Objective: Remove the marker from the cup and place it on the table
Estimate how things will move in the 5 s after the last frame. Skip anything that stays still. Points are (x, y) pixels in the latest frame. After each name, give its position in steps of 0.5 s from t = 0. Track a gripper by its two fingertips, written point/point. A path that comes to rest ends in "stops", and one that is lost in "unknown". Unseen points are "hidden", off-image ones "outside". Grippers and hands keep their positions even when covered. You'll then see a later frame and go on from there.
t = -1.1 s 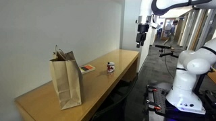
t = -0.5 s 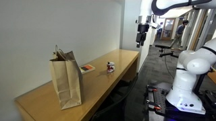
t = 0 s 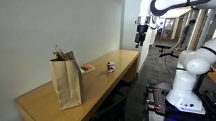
gripper: (140, 46)/(137, 48) (134, 48)/(128, 49) (129, 48)/(123, 49) (126, 51)/(118, 52) (123, 56)/(115, 55) (118, 58)/(110, 56) (116, 59)/(108, 57) (115, 61)/(107, 58) (114, 62)/(107, 60) (112, 64)/(105, 61) (111, 66)/(106, 64)

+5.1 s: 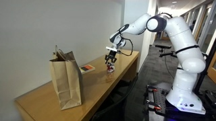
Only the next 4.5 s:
white marker with black cap: (110, 67) (110, 66) (109, 63) (110, 57) (116, 53) (121, 51) (121, 53) (121, 57) (121, 61) (122, 65)
gripper: (110, 66)/(106, 64) (108, 65)/(106, 65) (107, 63)/(105, 62) (109, 57)/(107, 57) (116, 53)/(114, 53) (121, 52)/(119, 51) (121, 55)/(119, 54) (120, 57)/(119, 56) (121, 56)/(118, 55) (121, 55)/(115, 53)

